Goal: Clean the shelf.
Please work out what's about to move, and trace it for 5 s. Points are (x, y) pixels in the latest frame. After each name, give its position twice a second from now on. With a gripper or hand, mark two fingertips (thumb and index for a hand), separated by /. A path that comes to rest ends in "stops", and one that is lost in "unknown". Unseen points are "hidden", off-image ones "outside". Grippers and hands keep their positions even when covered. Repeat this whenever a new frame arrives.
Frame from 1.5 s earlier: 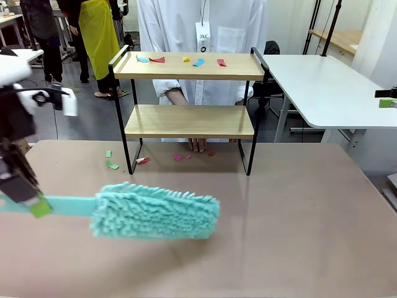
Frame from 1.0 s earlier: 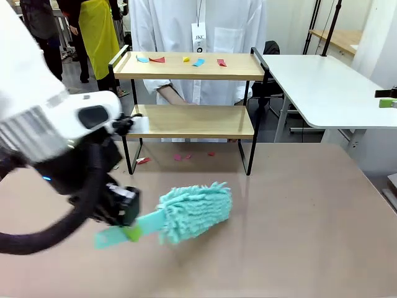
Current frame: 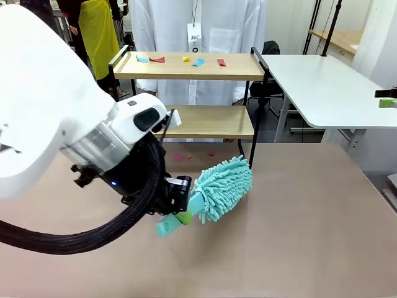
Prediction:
teal microfiber duster: (212, 194) (219, 185) (227, 176) (231, 169) (232, 170) (229, 173) (221, 170) (205, 169) (182, 169) (156, 167) (134, 158)
robot's left gripper: (188, 219)/(183, 219) (216, 216)/(211, 217) (234, 207)/(229, 208) (237, 196)/(232, 197) (242, 204)/(237, 205) (244, 208)/(240, 209) (237, 206)/(233, 207) (210, 200)/(206, 201) (186, 200)/(182, 201) (159, 200)/(155, 201) (131, 182)/(127, 183)

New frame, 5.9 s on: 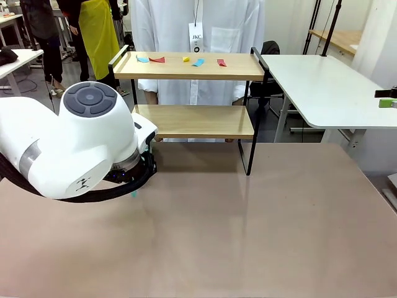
teal microfiber duster: (138, 157) (165, 158) (178, 159) (170, 165) (137, 163) (109, 165) (106, 180) (104, 186) stops
hand on the right: (224, 135)/(228, 142) (224, 135)/(228, 142) (224, 135)/(228, 142) (224, 135)/(228, 142) (224, 135)/(228, 142) (224, 135)/(228, 142) (224, 135)/(228, 142) (224, 135)/(228, 142) (216, 86)/(214, 87) (209, 42)/(204, 44) (209, 48)/(204, 53)
robot's left gripper: (139, 181)/(135, 182) (152, 179)/(149, 178) (148, 171)/(145, 170) (114, 181)/(112, 179) (75, 161)/(75, 158) (22, 156)/(24, 151) (27, 166)/(29, 161) stops

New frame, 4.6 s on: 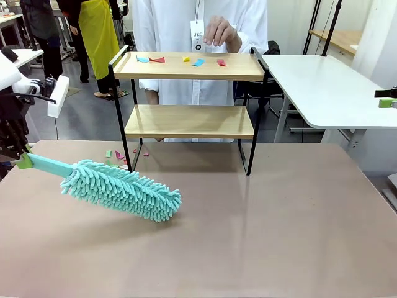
teal microfiber duster: (104, 186) (104, 186) (104, 186) (111, 181) (118, 176) (152, 136) (193, 86) (234, 37) (241, 31) (239, 36) (238, 41)
hand on the right: (209, 39)/(204, 42) (209, 51)/(203, 56) (210, 51)/(204, 56) (209, 51)/(204, 56) (209, 51)/(203, 56) (212, 73)/(208, 79) (215, 101)/(215, 107) (219, 129)/(222, 135) (220, 134)/(223, 141) stops
robot's left gripper: (26, 165)/(28, 161) (26, 165)/(28, 161) (26, 165)/(28, 161) (26, 165)/(28, 161) (31, 163)/(33, 159) (67, 137)/(69, 132) (134, 78)/(132, 75) (199, 50)/(193, 49) (231, 48)/(224, 47) (230, 53)/(223, 53) (247, 57)/(240, 57)

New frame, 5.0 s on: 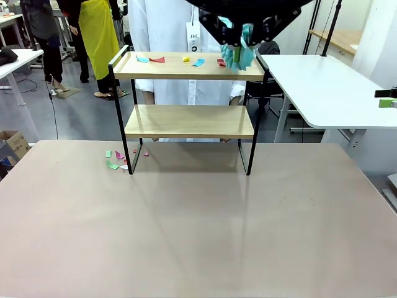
teal microfiber duster: (238, 41) (254, 40) (257, 43) (252, 53) (250, 57) (228, 54) (197, 54) (157, 53) (122, 41) (121, 17) (123, 25)
light blue paper scrap: (143, 60) (143, 60) (143, 60) (143, 60) (143, 60) (143, 60) (143, 60) (126, 71) (94, 125) (89, 166) (89, 166)
twisted red paper strip: (158, 60) (158, 60) (158, 60) (158, 60) (158, 60) (158, 60) (155, 60) (141, 69) (137, 105) (141, 109) (141, 109)
yellow paper scrap: (186, 59) (186, 59) (186, 59) (186, 59) (186, 59) (186, 59) hidden hidden (103, 126) (110, 166) (110, 166)
blue paper scrap: (198, 63) (198, 63) (198, 63) (198, 63) (198, 63) (197, 63) (177, 63) (148, 63) hidden (150, 151) (150, 151)
pinkish-red paper scrap: (221, 63) (221, 63) (221, 63) (221, 63) (221, 63) (209, 63) hidden hidden hidden (125, 58) (125, 58)
robot's left gripper: (247, 57)/(240, 57) (268, 55)/(261, 55) (269, 61)/(263, 61) (264, 73)/(258, 74) (263, 76)/(258, 76) (240, 73)/(235, 74) (201, 77)/(195, 76) (155, 73)/(150, 72) (108, 60)/(102, 57) (108, 38)/(101, 35) (107, 45)/(101, 42)

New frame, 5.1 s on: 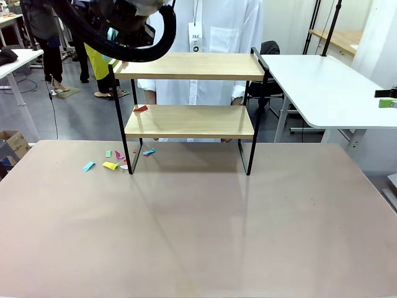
teal microfiber duster: (123, 26) (140, 30) (156, 34) (165, 57) (162, 108) (157, 151) (141, 159) (125, 167) (112, 174) (112, 174) (150, 171)
robot's left gripper: (110, 46)/(104, 43) (128, 50)/(122, 49) (131, 44)/(125, 44) (120, 58)/(115, 57) (100, 91)/(98, 87) (64, 138)/(65, 133) (45, 139)/(48, 135) (46, 139)/(49, 135) (46, 139)/(49, 135) (46, 139)/(49, 135) (76, 146)/(77, 142)
robot's right gripper: (376, 95)/(380, 103) (376, 95)/(380, 103) (376, 95)/(380, 103) (376, 95)/(380, 103) (376, 95)/(380, 103) (376, 95)/(380, 103) (376, 95)/(380, 103) (376, 95)/(380, 103) (376, 95)/(380, 103) (375, 95)/(380, 102) (371, 68)/(394, 76)

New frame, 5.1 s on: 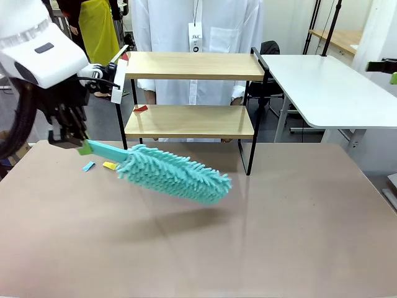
teal microfiber duster: (158, 170) (185, 152) (201, 154) (200, 151) (199, 152) (198, 153) (198, 153) stops
robot's left gripper: (85, 151)/(86, 146) (114, 155)/(114, 150) (129, 156)/(130, 152) (129, 157)/(129, 153) (128, 159)/(128, 155) stops
robot's right gripper: (367, 68)/(393, 77) (315, 98)/(335, 109) (287, 101)/(298, 113) (287, 101)/(298, 113) (278, 111)/(283, 127) (274, 134)/(279, 151) (268, 145)/(274, 162) (249, 148)/(255, 165) (236, 154)/(238, 160) stops

